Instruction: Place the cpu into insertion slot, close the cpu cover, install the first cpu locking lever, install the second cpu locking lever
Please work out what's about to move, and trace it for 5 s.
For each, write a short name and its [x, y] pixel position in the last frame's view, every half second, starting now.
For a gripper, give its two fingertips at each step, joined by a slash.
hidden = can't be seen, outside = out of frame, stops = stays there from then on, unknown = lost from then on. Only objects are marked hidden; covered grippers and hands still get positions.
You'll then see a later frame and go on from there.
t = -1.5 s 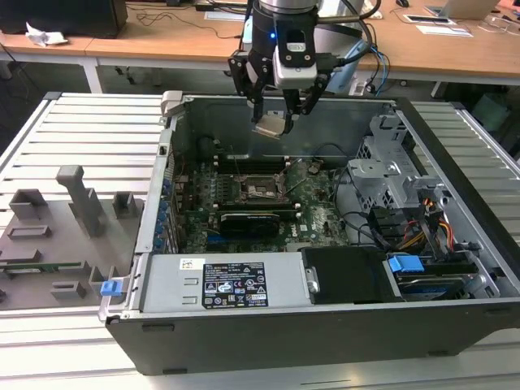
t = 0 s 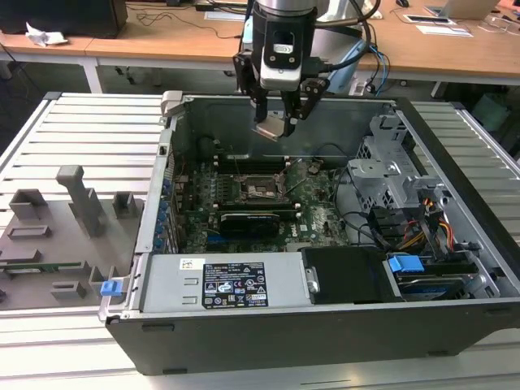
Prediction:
silver CPU chip: [271, 127] [271, 128] [272, 128] [272, 129] [272, 129] [273, 130] [273, 131] [273, 132] [273, 135] [273, 137] [273, 139]
gripper: [285, 136]/[262, 125] [285, 137]/[263, 125] [285, 138]/[265, 126] [285, 139]/[266, 126] [285, 141]/[267, 126] [285, 142]/[269, 127] [284, 143]/[270, 127] [284, 144]/[270, 128] [284, 147]/[270, 131] [283, 149]/[271, 132] [282, 151]/[272, 134]

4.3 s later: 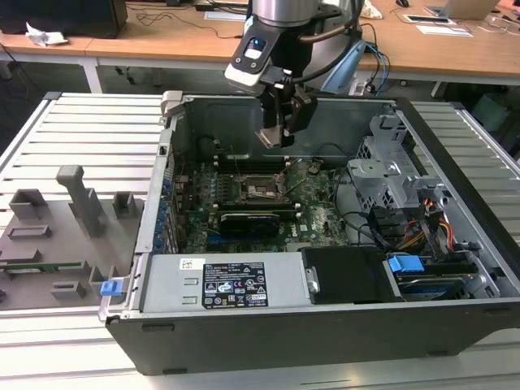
silver CPU chip: [273, 136] [273, 138] [273, 142] [272, 147] [272, 152] [271, 157] [270, 161] [270, 163] stops
gripper: [284, 148]/[270, 132] [283, 150]/[272, 133] [282, 153]/[273, 136] [280, 159]/[273, 142] [279, 163]/[273, 146] [278, 169]/[273, 152] [277, 173]/[272, 155] [276, 175]/[271, 158] stops

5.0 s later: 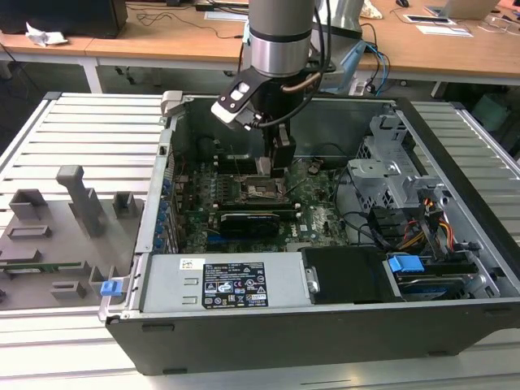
silver CPU chip: [269, 167] [268, 169] [268, 171] [267, 172] [265, 175] [262, 178] [261, 179] [261, 181] stops
gripper: [276, 178]/[271, 161] [275, 181]/[270, 163] [274, 182]/[270, 165] [274, 184]/[269, 166] [272, 185]/[268, 168] [267, 189]/[264, 171] [266, 190]/[263, 173] [264, 192]/[262, 175] [264, 192]/[261, 176] stops

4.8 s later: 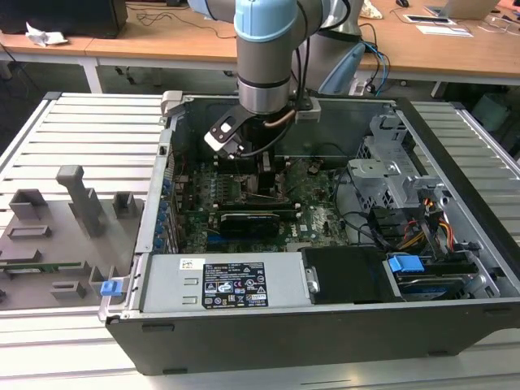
gripper: [263, 195]/[261, 178] [263, 196]/[261, 180] [263, 197]/[261, 180] [263, 197]/[261, 180] [263, 197]/[261, 180] [263, 198]/[261, 179] [263, 197]/[261, 178] [263, 193]/[261, 178] [262, 189]/[261, 182] [262, 185]/[262, 185] [262, 184]/[262, 184]

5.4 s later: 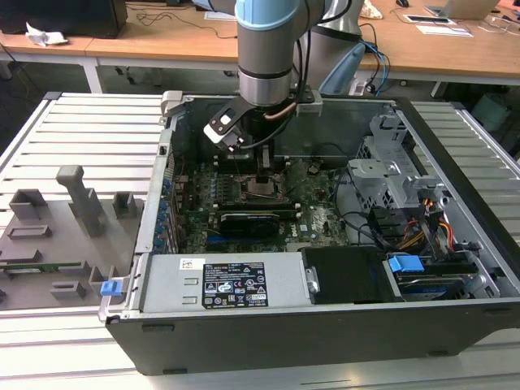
gripper: [262, 182]/[262, 182] [262, 178]/[262, 178] [263, 174]/[263, 174] [266, 174]/[266, 174] [267, 168]/[267, 167] [274, 166]/[274, 166] [279, 162]/[279, 162] [290, 162]/[290, 162] [300, 162]/[300, 162] [305, 163]/[305, 163] [310, 164]/[310, 164]

